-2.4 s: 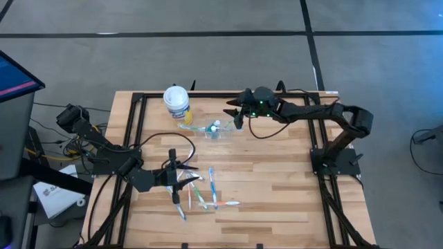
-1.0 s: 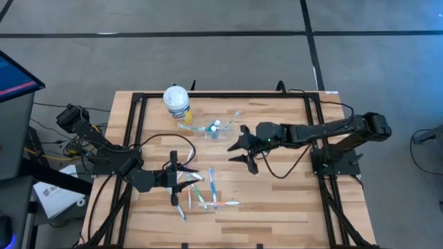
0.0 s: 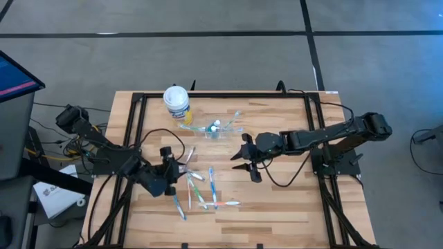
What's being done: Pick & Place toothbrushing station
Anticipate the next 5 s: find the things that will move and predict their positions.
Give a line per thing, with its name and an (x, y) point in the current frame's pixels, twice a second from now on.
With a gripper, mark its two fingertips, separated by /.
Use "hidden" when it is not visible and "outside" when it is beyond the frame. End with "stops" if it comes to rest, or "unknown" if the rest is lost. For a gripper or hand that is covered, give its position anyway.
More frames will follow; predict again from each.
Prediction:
purple and white toothbrush: (189, 172) (189, 172) (189, 172) (189, 172) (189, 172) (190, 169) (193, 168) (200, 169) (205, 169) (208, 169) (211, 168)
robot's left gripper: (186, 164)/(186, 171) (179, 160)/(180, 167) (174, 158)/(175, 168) (171, 160)/(172, 169) (171, 164)/(171, 169) (171, 166)/(171, 167) (172, 166)/(172, 167) (181, 169)/(181, 170) (185, 178)/(185, 179) (191, 179)/(191, 179) (194, 179)/(194, 180)
robot's right gripper: (232, 168)/(231, 161) (232, 168)/(231, 161) (232, 168)/(231, 161) (232, 168)/(231, 161) (232, 168)/(231, 161) (232, 168)/(231, 161) (232, 168)/(231, 161) (232, 168)/(231, 161) (231, 167)/(230, 161) (231, 172)/(230, 165) (228, 177)/(227, 171)

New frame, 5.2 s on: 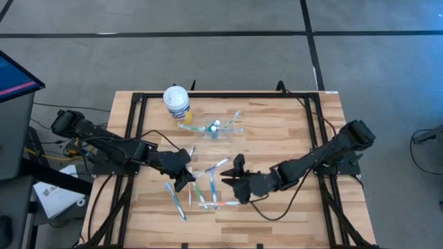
purple and white toothbrush: (212, 168) (212, 168) (213, 167) (214, 168) (215, 169) (217, 169) (218, 173) stops
robot's right gripper: (222, 179)/(221, 174) (214, 181)/(212, 177) (211, 178)/(207, 170) (210, 174)/(207, 168) (209, 172)/(207, 167) (209, 171)/(208, 168) (210, 172)/(210, 171) (210, 172)/(210, 172) (210, 176)/(210, 176) (214, 174)/(213, 173) (215, 172)/(215, 172)

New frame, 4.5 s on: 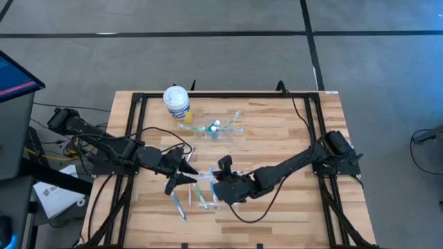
purple and white toothbrush: (221, 174) (219, 174) (217, 174) (216, 175) (216, 176) (216, 176) (216, 172) (216, 167) (216, 163) stops
robot's left gripper: (198, 174)/(197, 181) (198, 174)/(197, 181) (198, 174)/(197, 181) (199, 172)/(198, 179) (199, 171)/(198, 179) (200, 170)/(199, 178) (200, 170)/(199, 178) (202, 163)/(201, 172) (206, 160)/(205, 169) (212, 160)/(211, 170) (215, 154)/(215, 163)
robot's right gripper: (214, 174)/(213, 173) (215, 172)/(215, 172) (218, 173)/(218, 172) (215, 175)/(215, 174) (216, 179)/(216, 178) (217, 177)/(217, 177) (216, 173)/(216, 172) (213, 165)/(213, 165) stops

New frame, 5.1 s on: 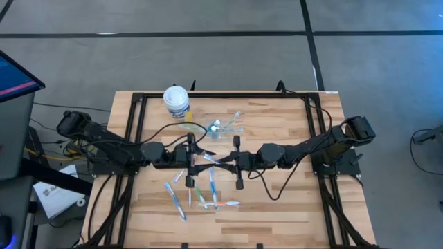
purple and white toothbrush: (216, 162) (216, 161) (217, 160) (217, 159) (217, 159) (209, 153) (204, 143) (200, 131) (198, 122) stops
robot's left gripper: (216, 155)/(216, 164) (218, 157)/(218, 163) (218, 160)/(218, 161) (218, 161)/(218, 161) (216, 159)/(216, 159) (208, 152)/(208, 152) (203, 140)/(203, 140) (200, 126)/(200, 126) (198, 119)/(198, 119) (198, 115)/(198, 116) (199, 114)/(199, 115)

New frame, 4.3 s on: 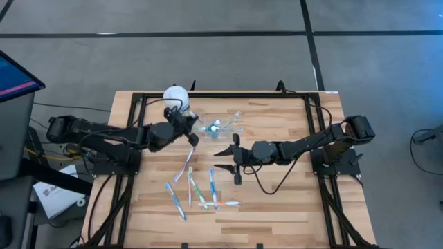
purple and white toothbrush: (198, 119) (198, 120) (199, 120) (199, 122) (201, 124) (200, 126) stops
robot's left gripper: (197, 116)/(198, 116) (198, 113)/(198, 113) (198, 115)/(199, 116) (198, 116)/(199, 117) (197, 116)/(199, 119) (195, 114)/(199, 119) (195, 112)/(199, 115) (197, 114)/(200, 116) (197, 111)/(200, 114) (198, 115)/(200, 118) (202, 145)/(202, 149)

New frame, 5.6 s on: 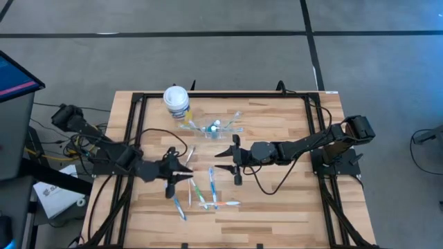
blue and white toothbrush: (176, 201) (176, 201) (176, 201) (176, 201) (176, 201) (176, 201) (177, 200) (178, 198) (178, 195) (179, 191) (180, 186)
robot's left gripper: (193, 172)/(193, 176) (184, 187)/(183, 191) (177, 192)/(176, 196) (174, 193)/(174, 196) (171, 198)/(171, 200) (168, 201)/(169, 204) (168, 201)/(169, 203) (171, 197)/(172, 199) (173, 192)/(175, 194) (174, 189)/(176, 191) (178, 181)/(181, 182)

